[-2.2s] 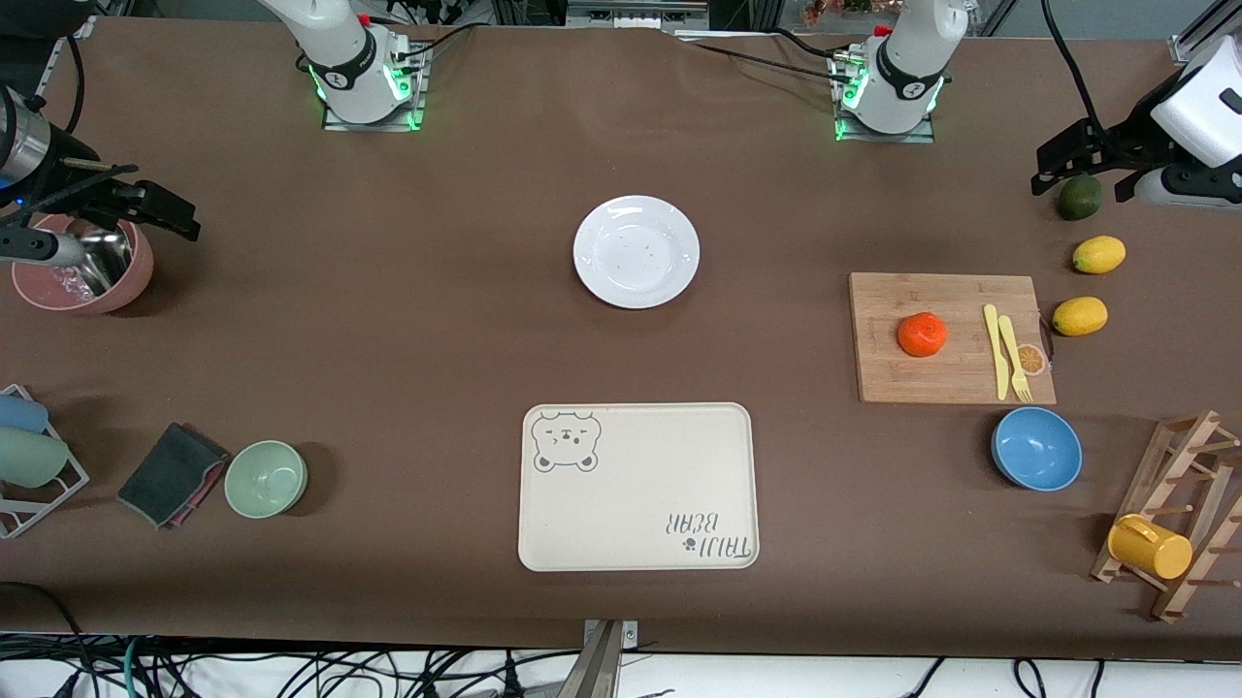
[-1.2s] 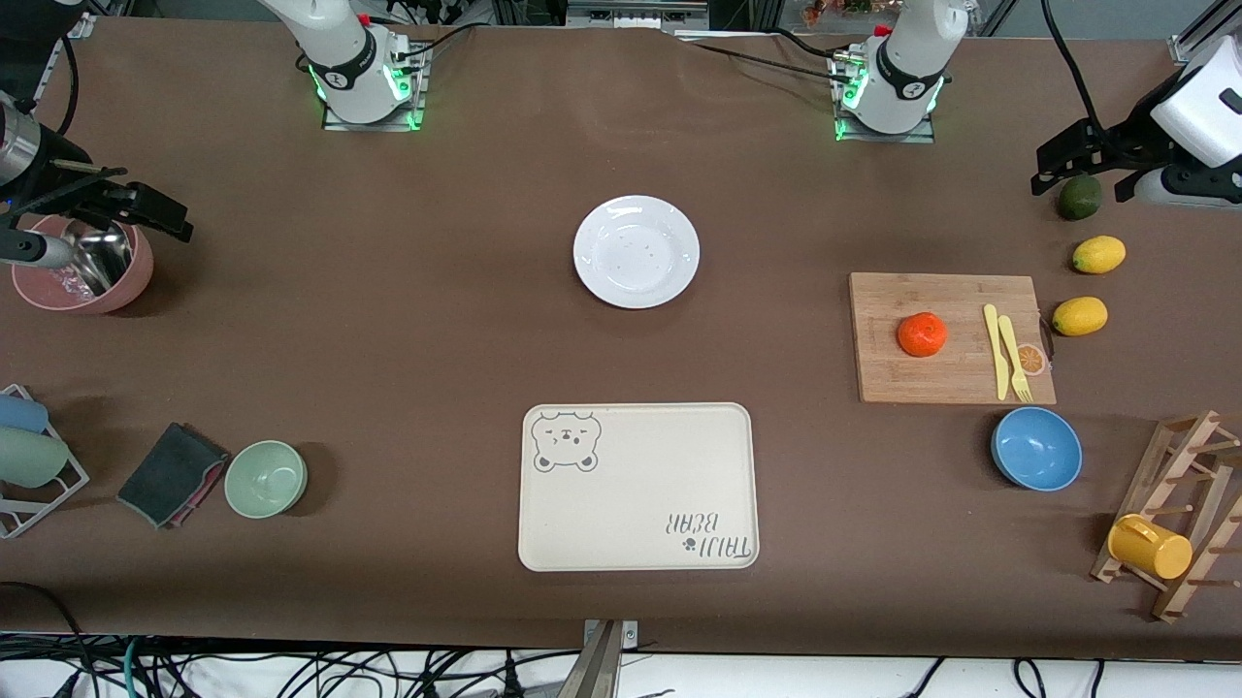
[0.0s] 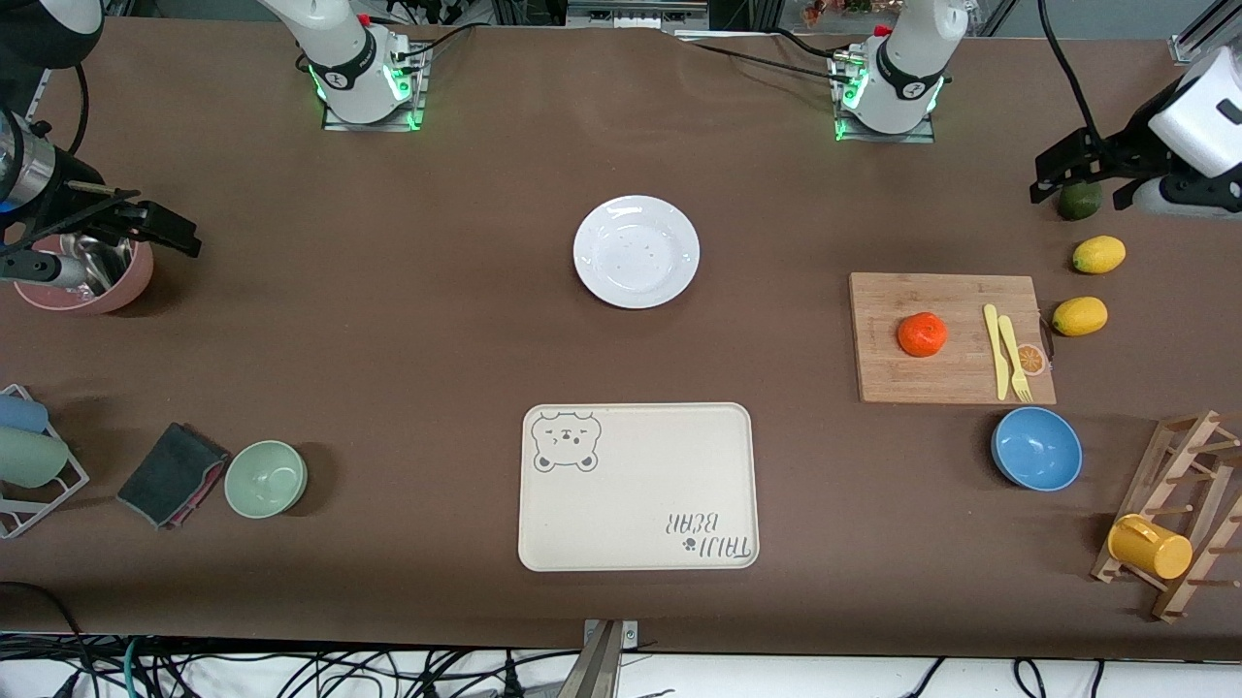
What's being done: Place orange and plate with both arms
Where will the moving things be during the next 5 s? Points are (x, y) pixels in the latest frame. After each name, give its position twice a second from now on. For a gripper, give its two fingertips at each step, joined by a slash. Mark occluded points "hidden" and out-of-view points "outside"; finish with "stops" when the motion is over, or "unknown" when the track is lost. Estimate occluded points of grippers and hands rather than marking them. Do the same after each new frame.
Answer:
orange: (922, 334) (922, 334) (922, 334) (922, 334) (922, 334) (922, 334) (922, 334) (907, 330) (825, 308) (749, 287) (686, 265)
robot's left gripper: (1035, 195)/(1112, 201) (1015, 248)/(1082, 251) (1005, 276)/(1068, 280) (948, 330)/(1001, 330) (914, 338)/(964, 334) (909, 335)/(958, 331) (904, 337)/(948, 333) (906, 341)/(944, 336) (833, 326)/(874, 322) (726, 276)/(768, 272) (654, 246)/(693, 241)

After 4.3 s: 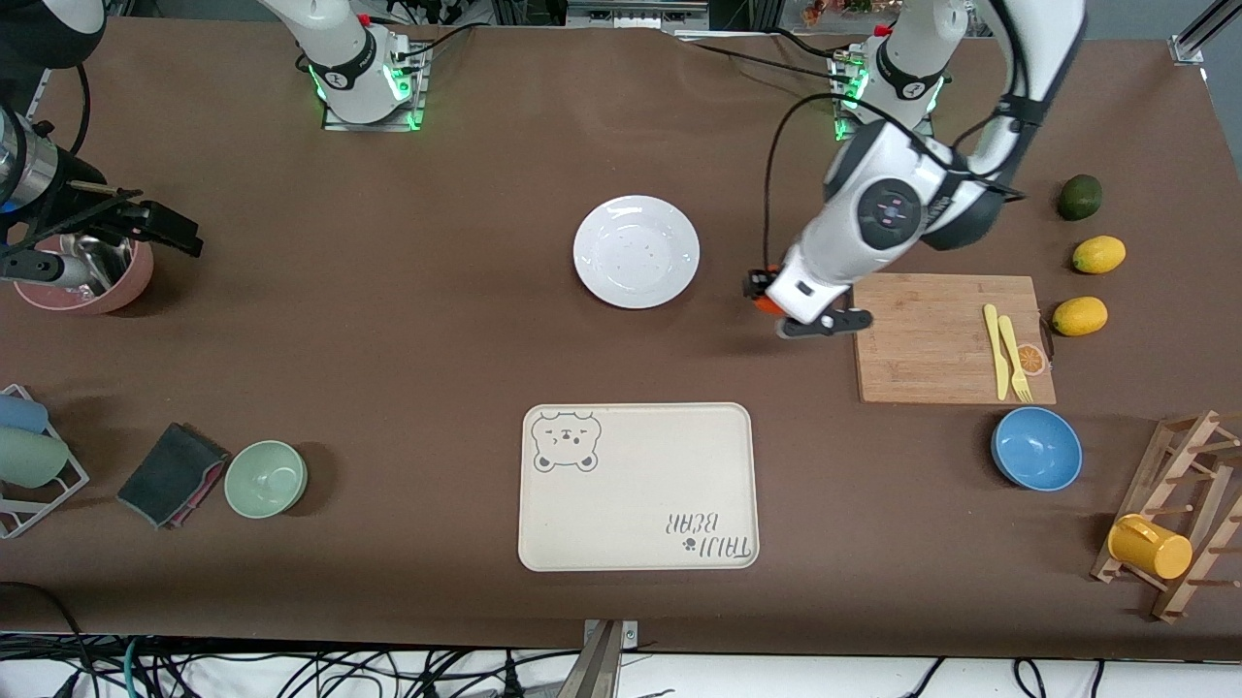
orange: (772, 295) (709, 273) (646, 251) stops
robot's left gripper: (756, 293)/(797, 288) (677, 253)/(717, 249) (629, 245)/(666, 240) (620, 249)/(656, 244) (617, 257)/(663, 249) (641, 271)/(691, 260) (781, 303)/(840, 281) (935, 299)/(1006, 285) (952, 286)/(1025, 272) (988, 269)/(1063, 262) (986, 271)/(1060, 264)
robot's right gripper: (123, 239)/(195, 249) (123, 239)/(195, 249) (124, 239)/(195, 249) (124, 239)/(195, 249) (124, 239)/(196, 249) (156, 255)/(225, 263) (306, 295)/(362, 295) (378, 311)/(426, 315) (447, 296)/(487, 302) (508, 264)/(540, 266) (546, 258)/(575, 258)

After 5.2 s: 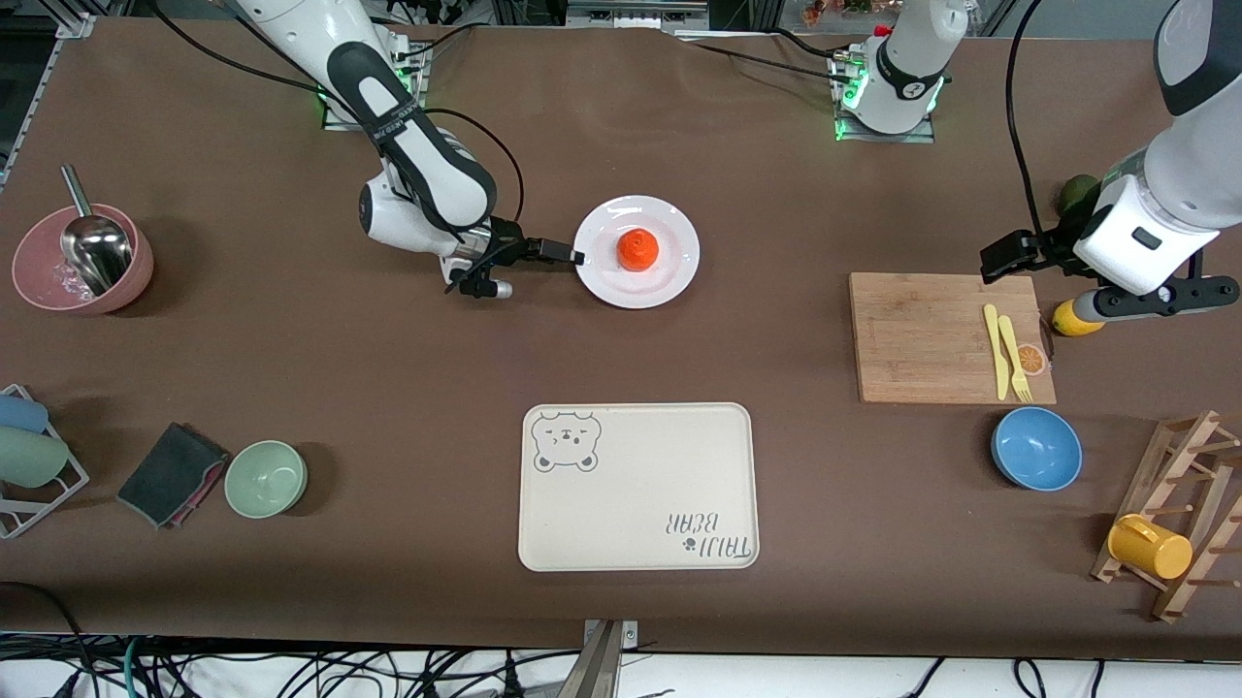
orange: (637, 250) (640, 259) (644, 269) (642, 293) (660, 278) (666, 351) (671, 423) (658, 472) (639, 498) stops
white plate: (637, 250) (638, 252) (640, 254) (639, 268) (637, 298) (638, 358) (640, 418) (630, 457) (620, 476) stops
robot's left gripper: (987, 274)/(1061, 267) (1001, 275)/(1076, 267) (966, 270)/(1040, 266) (950, 269)/(1023, 266) (965, 282)/(1038, 278) (958, 277)/(1033, 275) (955, 272)/(1031, 271) (964, 267)/(1044, 268) (975, 261)/(1054, 260) stops
robot's right gripper: (555, 258)/(582, 259) (573, 264)/(595, 263) (586, 270)/(590, 269) (587, 277)/(591, 275) (583, 307)/(585, 306) (581, 335)/(583, 335) (582, 405)/(584, 405) (565, 464)/(566, 464) (563, 467)/(565, 467) (537, 484)/(557, 483) (490, 498)/(521, 485)

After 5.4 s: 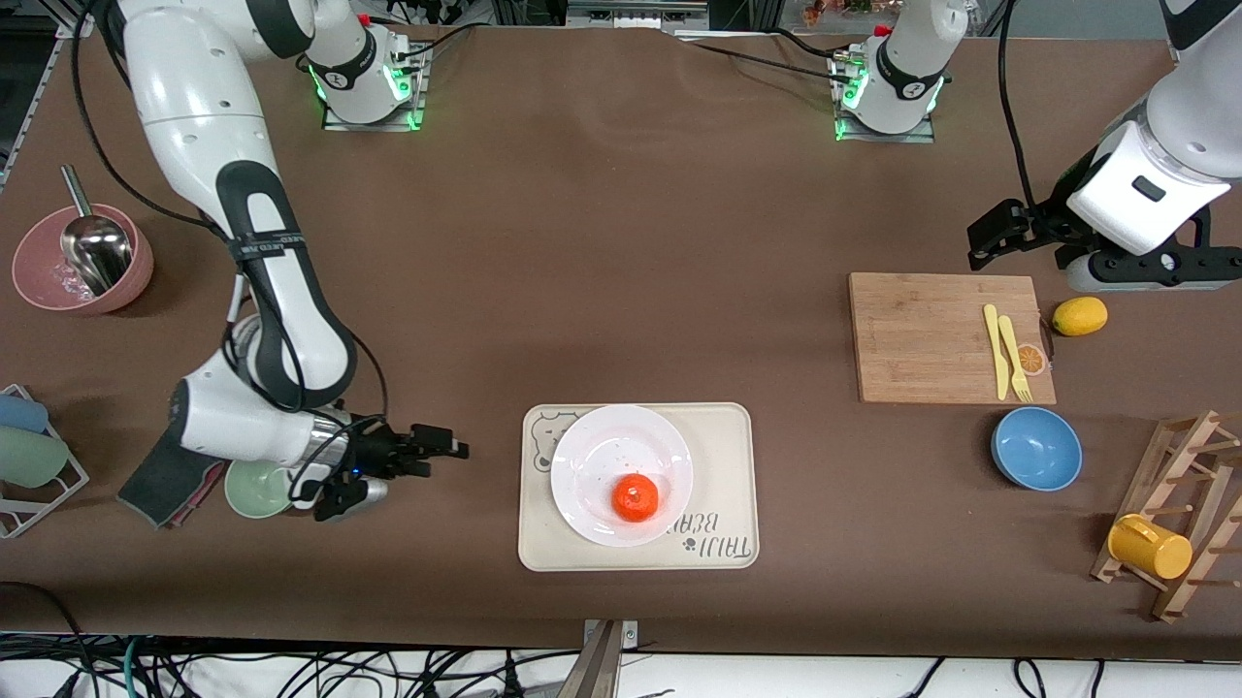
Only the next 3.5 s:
robot's left gripper: (975, 261)/(1054, 259) (975, 260)/(1054, 259) (976, 261)/(1055, 259) (979, 261)/(1058, 259) (1018, 266)/(1095, 258) stops
robot's right gripper: (427, 468)/(462, 451) (311, 406)/(354, 391) (248, 358)/(302, 351) (193, 317)/(255, 310) (162, 276)/(231, 270) (143, 222)/(213, 219) (120, 213)/(192, 211) (120, 217)/(192, 215)

